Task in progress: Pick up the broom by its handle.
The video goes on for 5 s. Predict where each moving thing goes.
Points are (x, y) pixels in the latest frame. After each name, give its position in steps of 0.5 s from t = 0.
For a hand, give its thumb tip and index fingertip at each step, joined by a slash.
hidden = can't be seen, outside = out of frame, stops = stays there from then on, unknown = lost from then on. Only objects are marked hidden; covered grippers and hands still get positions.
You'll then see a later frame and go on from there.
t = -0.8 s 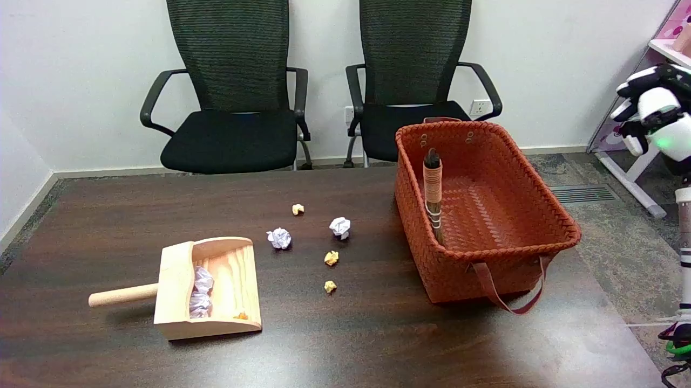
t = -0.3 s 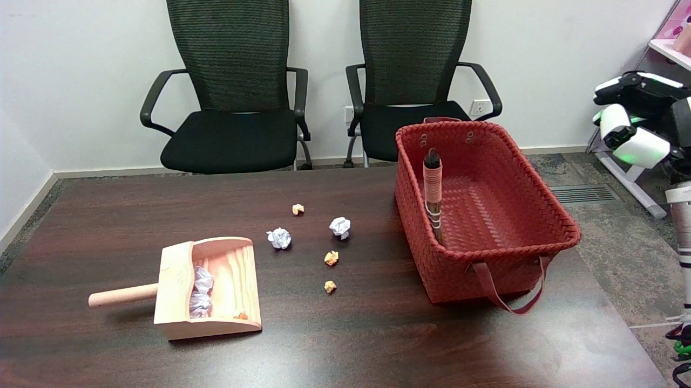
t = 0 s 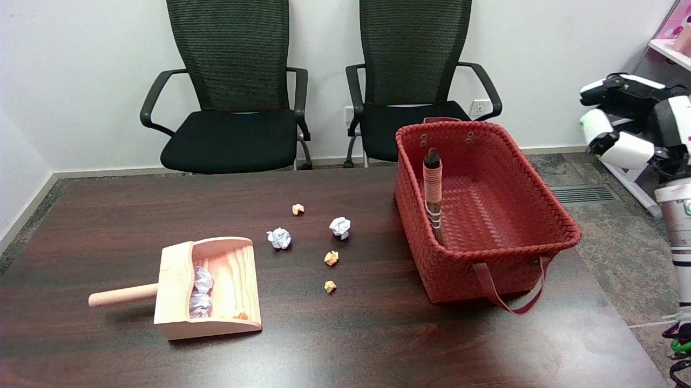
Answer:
small straw broom: (436, 217) (436, 217) (436, 217) (436, 217) (436, 217) (437, 217) (438, 218) (439, 219) (445, 222) (444, 211) (440, 195)
white and black robot hand: (588, 116)/(581, 96) (526, 148)/(534, 94) (490, 162)/(485, 99) (460, 177)/(442, 106) (450, 189)/(423, 123) (434, 192)/(414, 138) (419, 195)/(404, 154) (405, 196)/(399, 167) (397, 188)/(411, 172) (402, 165)/(414, 159) (404, 137)/(413, 139)

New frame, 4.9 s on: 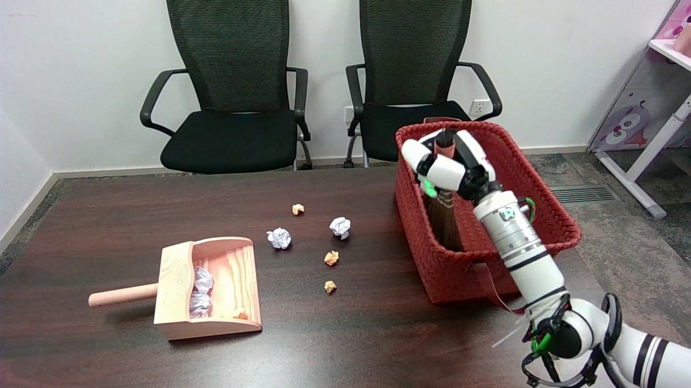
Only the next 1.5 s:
small straw broom: (444, 203) (423, 163) (403, 123) (382, 83)
white and black robot hand: (406, 147)/(417, 148) (395, 98)/(399, 102) (384, 50)/(382, 56) (374, 1)/(365, 11)

